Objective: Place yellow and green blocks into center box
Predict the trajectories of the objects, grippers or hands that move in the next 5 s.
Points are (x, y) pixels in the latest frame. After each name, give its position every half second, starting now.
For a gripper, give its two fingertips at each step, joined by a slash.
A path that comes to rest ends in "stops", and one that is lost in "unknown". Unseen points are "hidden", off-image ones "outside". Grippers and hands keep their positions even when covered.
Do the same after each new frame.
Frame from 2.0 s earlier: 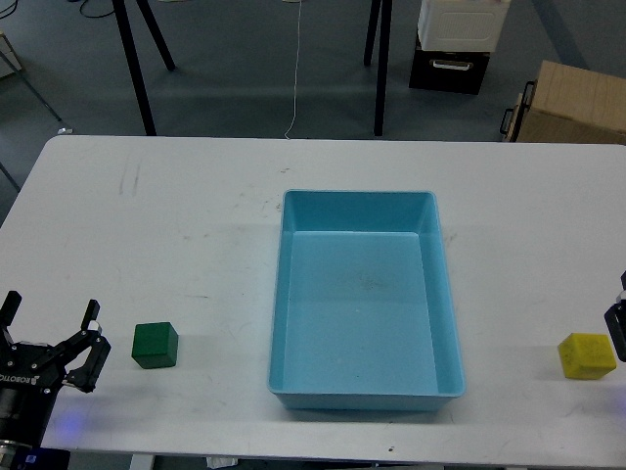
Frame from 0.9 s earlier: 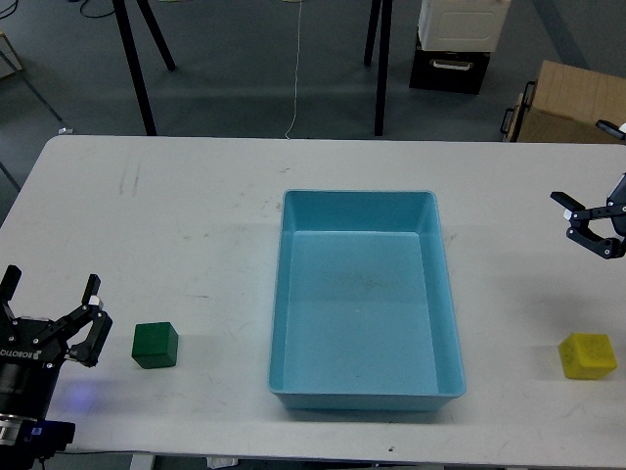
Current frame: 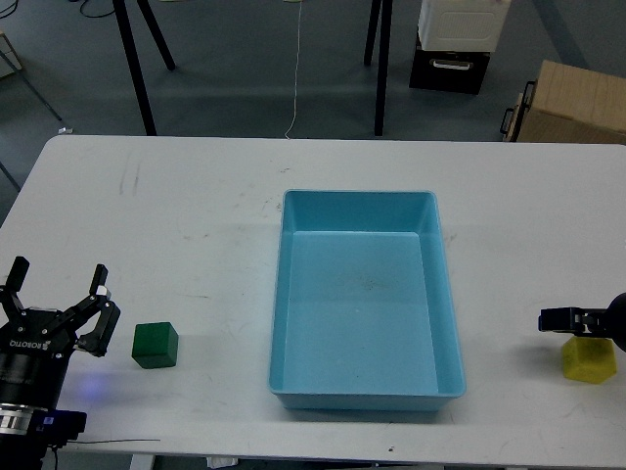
yellow block: (589, 358) (590, 361) (590, 361) (589, 361) (582, 358) (526, 342) (397, 319) (350, 307) (338, 313) stops
left gripper: (22, 259)/(102, 267) (23, 262)/(102, 269) (29, 263)/(106, 271) (33, 263)/(110, 270) (44, 266)/(119, 274) (48, 268)/(122, 275) (48, 269)/(122, 276) (49, 269)/(124, 277) (52, 269)/(125, 277) (52, 261)/(126, 268) (54, 260)/(128, 268)
right gripper: (540, 324)/(543, 316) (565, 326)/(568, 319) (576, 333)/(579, 326) (564, 350)/(568, 345) (555, 355)/(559, 350) (500, 340)/(505, 334) (373, 316)/(378, 305) (328, 304)/(332, 293) (351, 229)/(360, 213) (500, 82)/(520, 4) outside

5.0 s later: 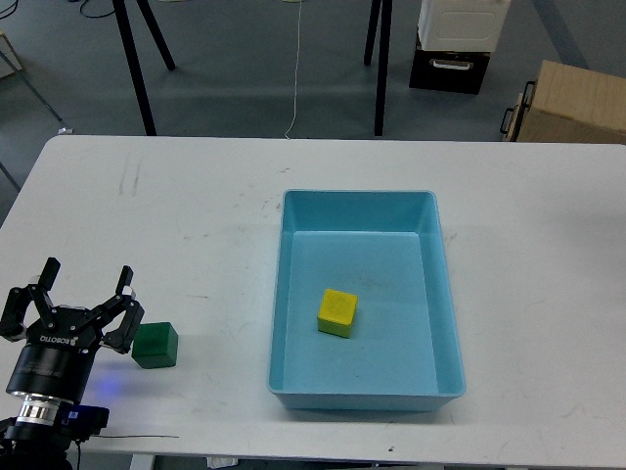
left gripper: (54, 260)/(128, 268) (55, 254)/(129, 262) (55, 248)/(129, 257) (53, 238)/(127, 247) outside outside outside (220, 12)/(222, 97) (234, 231)/(237, 260) (203, 311)/(202, 327) (185, 319)/(182, 333)
right gripper: outside outside outside (622, 89)/(624, 53) (624, 152)/(624, 125) (624, 215)/(624, 198) (624, 249)/(624, 237) (620, 246)/(624, 235) stops

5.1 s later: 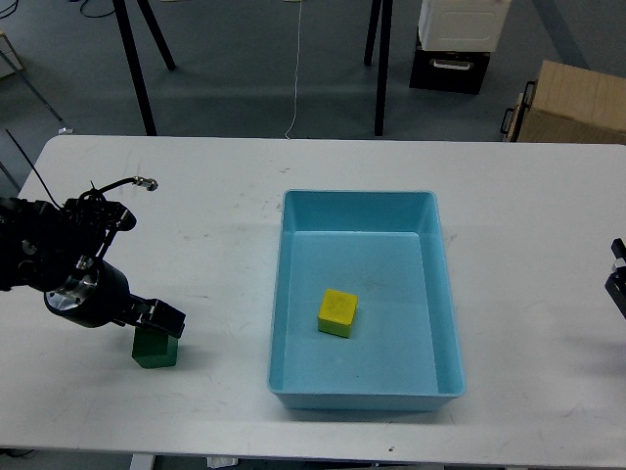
green block: (155, 345) (155, 342) (160, 326) (217, 264) (313, 247) (346, 286) (346, 294) (351, 300) stops
left gripper: (183, 319)/(180, 333) (175, 332)/(176, 336) (176, 329)/(179, 324) (230, 268)/(234, 263) (324, 256)/(327, 247) (364, 302)/(359, 288) (385, 257)/(387, 253) (407, 144)/(418, 156) (276, 0)/(298, 0) (0, 33)/(83, 38) (16, 198)/(114, 217)
right gripper: (616, 242)/(624, 232) (617, 242)/(624, 233) (617, 243)/(624, 233) (617, 243)/(624, 233) (616, 246)/(624, 237) (614, 256)/(624, 246) (615, 255)/(624, 245) (614, 250)/(624, 241) (601, 245)/(624, 236) (584, 247)/(624, 237) (601, 246)/(624, 237)

